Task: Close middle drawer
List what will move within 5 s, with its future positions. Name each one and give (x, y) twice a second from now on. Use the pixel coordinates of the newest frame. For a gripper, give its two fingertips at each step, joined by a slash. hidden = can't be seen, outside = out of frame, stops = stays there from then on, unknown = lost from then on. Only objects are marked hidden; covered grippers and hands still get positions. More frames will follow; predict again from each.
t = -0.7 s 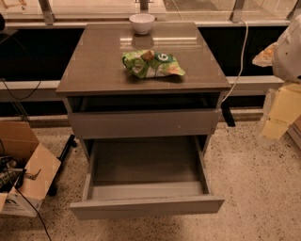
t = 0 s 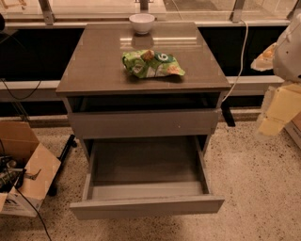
robot gripper: (252, 66)/(261, 137) (235, 102)/(239, 126) (224, 122)/(228, 128) (223, 123)/(227, 129) (219, 135)/(222, 141) (214, 152)/(216, 158) (212, 158)/(214, 164) (212, 171)/(214, 178) (212, 185)/(214, 191) (210, 195)/(212, 200) (205, 198)/(206, 203)

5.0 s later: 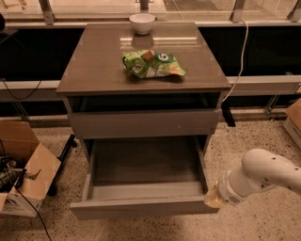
gray wooden drawer: (147, 178) (147, 176) (146, 175) (146, 173) (146, 170) (146, 167) (146, 164) (146, 161) (146, 157) (146, 155) (146, 154)
robot gripper: (205, 198)/(206, 203) (199, 198)/(201, 203) (193, 199)/(196, 203) (189, 198)/(191, 203) (188, 196)/(190, 200) (186, 194)/(188, 198) (183, 185)/(184, 189) (178, 174)/(179, 177) (173, 162)/(174, 166) (171, 158)/(172, 161) (170, 157)/(171, 161)

